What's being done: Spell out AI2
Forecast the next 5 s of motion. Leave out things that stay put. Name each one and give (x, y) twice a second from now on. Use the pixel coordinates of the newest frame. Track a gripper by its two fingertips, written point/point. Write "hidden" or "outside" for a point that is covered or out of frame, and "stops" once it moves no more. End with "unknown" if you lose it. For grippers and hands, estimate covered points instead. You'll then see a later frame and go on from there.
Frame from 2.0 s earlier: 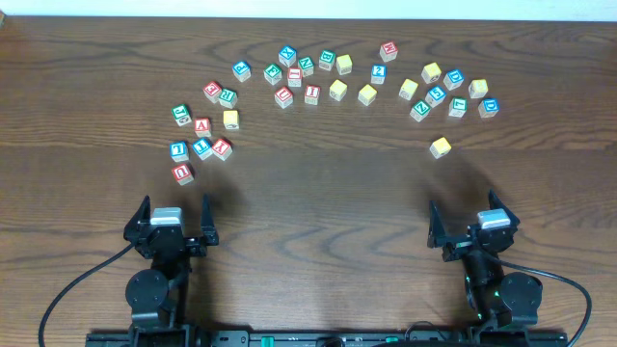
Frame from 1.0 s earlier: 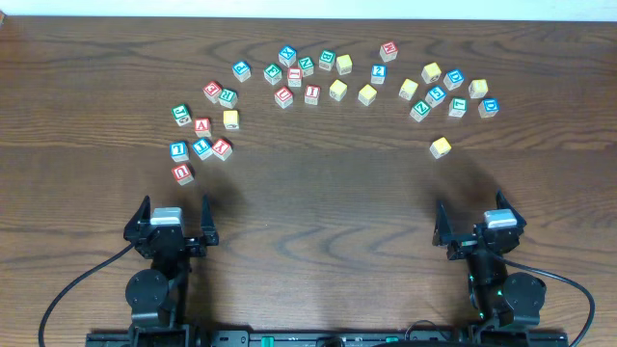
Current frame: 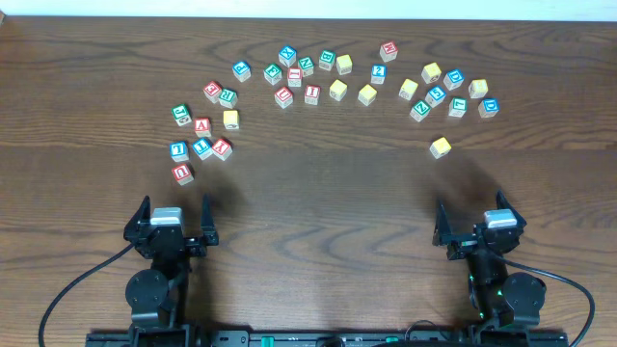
robot's left gripper: (150, 198)/(203, 196) (150, 198)/(203, 196) (150, 198)/(203, 196) (150, 198)/(203, 196) (150, 198)/(203, 196) (151, 199)/(204, 197) (149, 185)/(202, 185) (149, 155)/(203, 158) (145, 131)/(200, 135) (147, 99)/(202, 105) (166, 100)/(215, 103)
robot's right gripper: (439, 199)/(493, 192) (439, 199)/(493, 192) (439, 199)/(493, 192) (439, 199)/(493, 192) (439, 199)/(493, 192) (436, 200)/(489, 190) (436, 199)/(489, 188) (440, 187)/(496, 173) (449, 154)/(506, 138) (453, 122)/(510, 107) (441, 113)/(491, 104)

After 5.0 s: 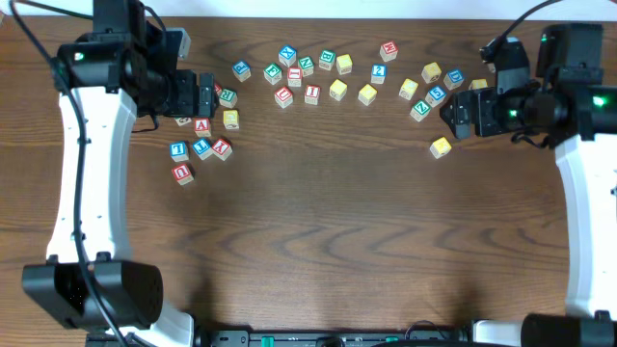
red letter A block: (202, 127) (202, 127) (202, 127) (202, 127) (202, 127) (202, 127) (202, 127) (202, 127) (203, 127) (214, 128) (239, 130)
robot's left gripper: (166, 100)/(215, 103) (173, 99)/(221, 98) (169, 98)/(204, 92) (172, 109)/(202, 103) (188, 122)/(210, 119) (190, 124)/(213, 121) (189, 122)/(211, 119) (191, 126)/(213, 123) (195, 127)/(210, 125) (196, 128)/(208, 126) (183, 97)/(196, 95)
robot's right gripper: (441, 113)/(491, 104) (433, 113)/(479, 105) (431, 113)/(478, 105) (431, 122)/(476, 114) (431, 125)/(476, 118) stops

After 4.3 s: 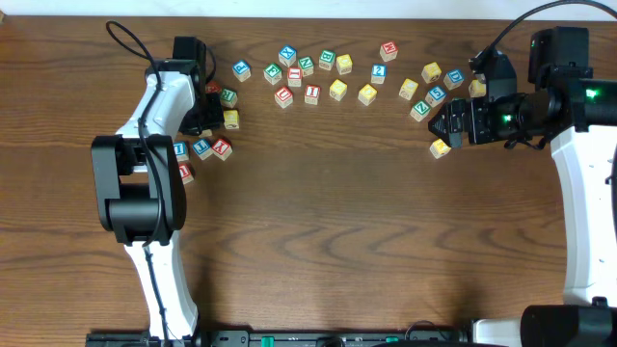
red letter A block: (203, 127) (229, 129) (254, 131) (277, 133) (290, 137) (303, 142) (308, 146) (307, 151) stops
robot's left gripper: (196, 127)/(209, 125) (190, 113)/(203, 111) (215, 105)/(227, 104) (279, 139)/(291, 141) (301, 140)/(312, 142) (302, 139)/(313, 140) (302, 143)/(313, 145) (301, 148)/(312, 150) (298, 148)/(315, 150) (294, 144)/(320, 147) (264, 96)/(295, 95)

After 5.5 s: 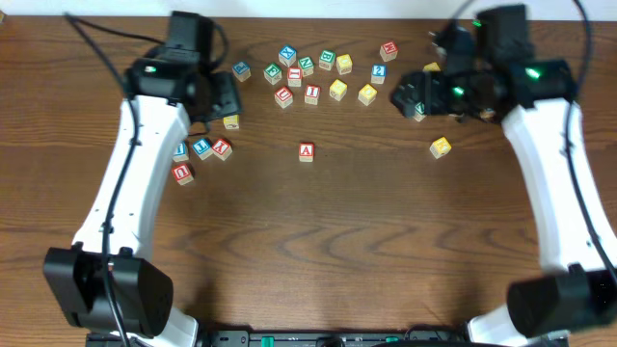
robot's left gripper: (196, 107)/(227, 100) (174, 116)/(205, 108) (168, 120)/(200, 112) stops
robot's right gripper: (387, 95)/(434, 93) (306, 64)/(343, 61) (301, 88)/(326, 89) (299, 78)/(322, 80) (303, 91)/(322, 93) (306, 94)/(320, 95) (307, 95)/(320, 96) (312, 87)/(324, 87) (310, 68)/(328, 67) (307, 91)/(325, 89) (310, 95)/(323, 93)

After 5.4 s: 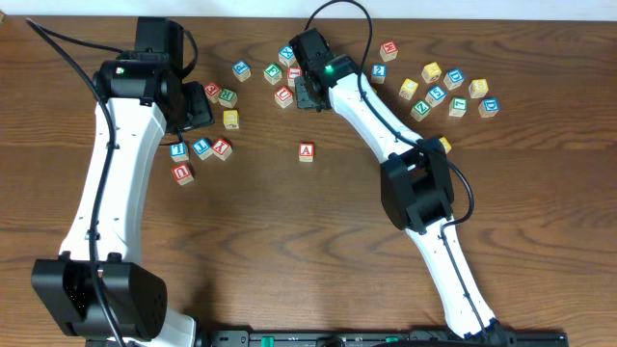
red letter I block: hidden hidden hidden hidden (340, 154) (334, 160) hidden hidden hidden hidden (326, 155)
robot's right gripper: (312, 96)/(321, 95) (314, 98)/(322, 98) (329, 85)/(339, 84) (351, 119)/(361, 117) (334, 158)/(342, 157) (326, 158)/(335, 158) (320, 153)/(329, 153) (322, 155)/(331, 155) (321, 156)/(333, 156) (319, 159)/(335, 158) (321, 138)/(339, 139)

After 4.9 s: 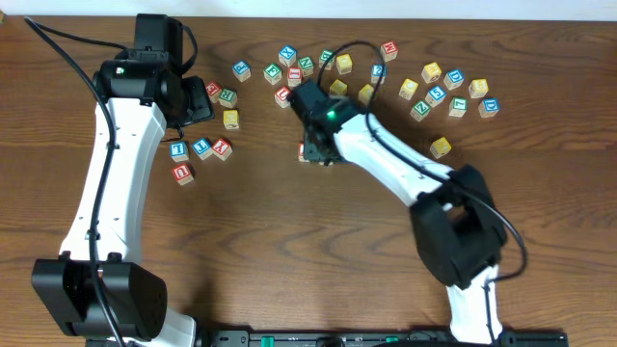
robot's right gripper: (322, 147)/(338, 147) (356, 99)/(380, 102) (417, 86)/(444, 93) (393, 43)/(425, 49) (377, 62)/(398, 65) (366, 66)/(386, 67) (371, 60)/(390, 62) (375, 70)/(392, 72) (377, 72)/(389, 74) (382, 75)/(390, 76) (385, 71)/(393, 72)

